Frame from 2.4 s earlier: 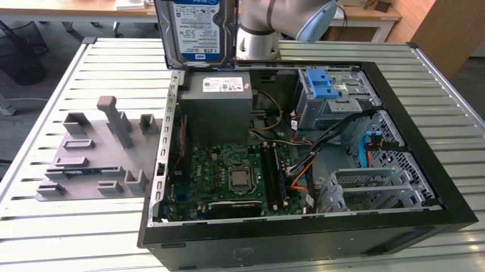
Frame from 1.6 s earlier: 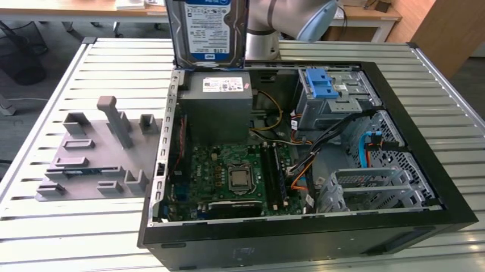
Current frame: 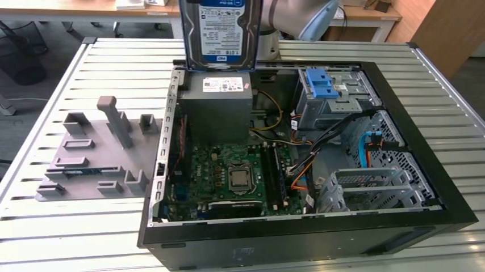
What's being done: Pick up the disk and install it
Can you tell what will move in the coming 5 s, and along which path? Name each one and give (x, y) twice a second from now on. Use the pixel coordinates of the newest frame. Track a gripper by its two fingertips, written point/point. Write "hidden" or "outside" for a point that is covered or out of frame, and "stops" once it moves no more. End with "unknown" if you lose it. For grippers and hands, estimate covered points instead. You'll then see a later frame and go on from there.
hard disk in blue caddy: (221, 25) (225, 27) (231, 29) (245, 32) (254, 34) (260, 38) (265, 41) (271, 44) (273, 43) (275, 43) (277, 43)
gripper: outside/(195, 4) outside/(196, 7) outside/(202, 9) (220, 1)/(220, 11) (226, 4)/(227, 14) (227, 10)/(227, 21) (232, 14)/(232, 25) (245, 14)/(246, 25) (248, 14)/(249, 25) (250, 14)/(252, 25) (253, 14)/(255, 25)

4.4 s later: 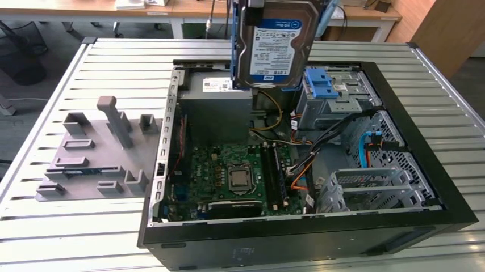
hard disk in blue caddy: (275, 43) (277, 43) (278, 44) (280, 44) (281, 45) (282, 48) (284, 51) (287, 55) (290, 58) (293, 61) (298, 62)
gripper: (250, 14)/(251, 25) (252, 14)/(254, 25) (255, 14)/(257, 25) (256, 14)/(258, 25) (257, 15)/(259, 26) (257, 17)/(259, 29) (258, 22)/(260, 33) (259, 26)/(261, 38) (260, 31)/(262, 44) (266, 32)/(268, 45) (273, 33)/(276, 46)

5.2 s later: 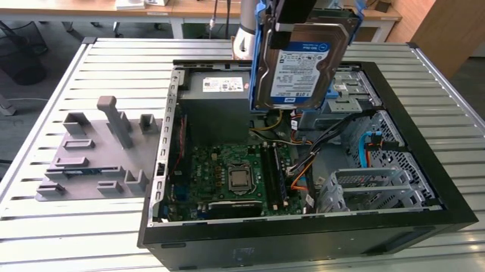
hard disk in blue caddy: (300, 63) (302, 72) (305, 83) (310, 93) (320, 95) (328, 98) (329, 104) (331, 110) (334, 115) (338, 118) (343, 122)
gripper: (274, 34)/(277, 47) (275, 41)/(278, 54) (277, 52)/(281, 67) (280, 63)/(284, 79) (289, 66)/(294, 82) (300, 68)/(305, 84) (301, 74)/(306, 90) (302, 80)/(308, 97) (304, 85)/(309, 103) (308, 88)/(314, 106) (316, 90)/(322, 108)

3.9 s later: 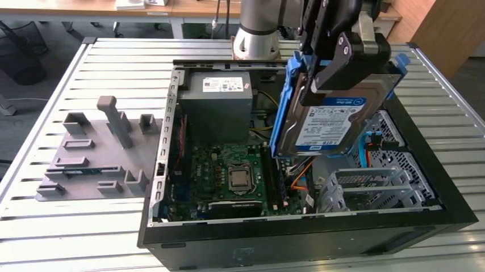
hard disk in blue caddy: (333, 114) (337, 118) (342, 121) (346, 125) (351, 129) (357, 131) (365, 134) (372, 136) (378, 138) (383, 139) (388, 140)
gripper: (303, 84)/(309, 102) (306, 88)/(312, 105) (315, 89)/(321, 107) (317, 95)/(323, 113) (321, 99)/(327, 118) (332, 100)/(339, 119) (341, 102)/(349, 120) (345, 107)/(353, 125) (354, 108)/(363, 126) (364, 109)/(373, 127) (367, 111)/(376, 130)

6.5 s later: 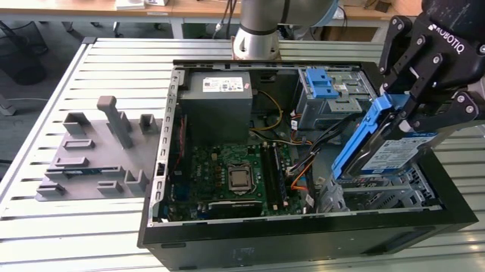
hard disk in blue caddy: (401, 144) (402, 145) (403, 146) (404, 147) (404, 148) (404, 150) (404, 152) (403, 153) (401, 156) (399, 158) (397, 160)
gripper: (380, 115)/(390, 134) (382, 115)/(392, 134) (382, 116)/(392, 135) (383, 118)/(393, 136) (385, 119)/(395, 137) (386, 120)/(396, 138) (385, 122)/(395, 140) (385, 125)/(394, 143) (384, 128)/(394, 146) (383, 129)/(393, 147) (381, 132)/(390, 150)

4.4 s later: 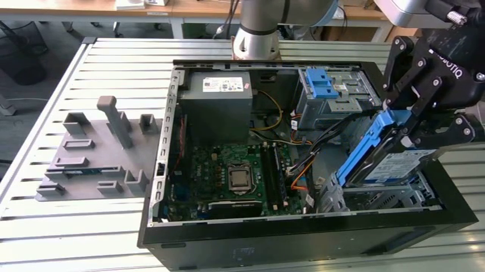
hard disk in blue caddy: (399, 157) (397, 160) (394, 162) (392, 166) (390, 167) (390, 168) (388, 169) (387, 171) (386, 172) stops
gripper: (384, 129)/(393, 147) (382, 131)/(391, 150) (379, 135)/(388, 153) (376, 139)/(385, 157) (375, 140)/(384, 158) (375, 140)/(384, 158) (374, 142)/(382, 160) (372, 144)/(380, 162) (371, 146)/(379, 164) (369, 149)/(377, 166) (367, 151)/(375, 168)

